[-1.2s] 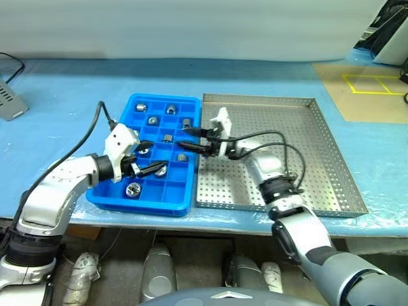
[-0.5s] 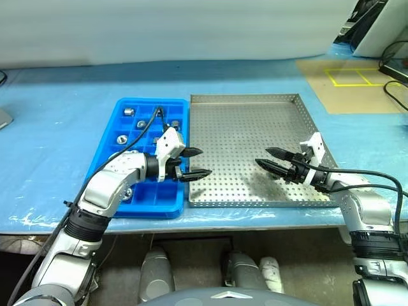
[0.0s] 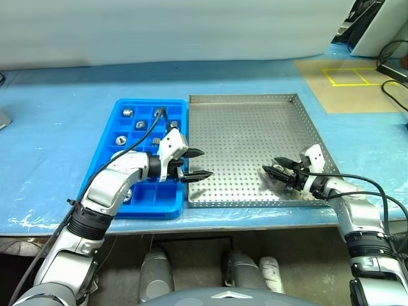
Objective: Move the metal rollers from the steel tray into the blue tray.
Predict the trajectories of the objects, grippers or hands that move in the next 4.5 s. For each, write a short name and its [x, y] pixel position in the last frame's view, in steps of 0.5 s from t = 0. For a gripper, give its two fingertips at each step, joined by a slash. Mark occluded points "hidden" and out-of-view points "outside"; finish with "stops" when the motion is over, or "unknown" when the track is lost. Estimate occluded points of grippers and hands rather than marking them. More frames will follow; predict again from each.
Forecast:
metal roller: [275, 171] [275, 174] [235, 164] [178, 166] [169, 189] [178, 194] [179, 194] [180, 194] [182, 193] [184, 192]
left gripper: [214, 173]/[205, 153] [213, 172]/[204, 152] [190, 166]/[180, 147] [164, 160]/[152, 142] [167, 169]/[154, 151] [170, 162]/[157, 144] [173, 149]/[160, 130] [178, 137]/[163, 123] [193, 145]/[179, 129] [201, 149]/[187, 132]
right gripper: [262, 166]/[274, 158] [263, 173]/[272, 166] [223, 165]/[230, 155] [165, 170]/[170, 156] [153, 191]/[159, 177] [157, 183]/[166, 166] [154, 162]/[167, 146] [166, 148]/[178, 132] [193, 143]/[207, 130] [208, 139]/[223, 129]

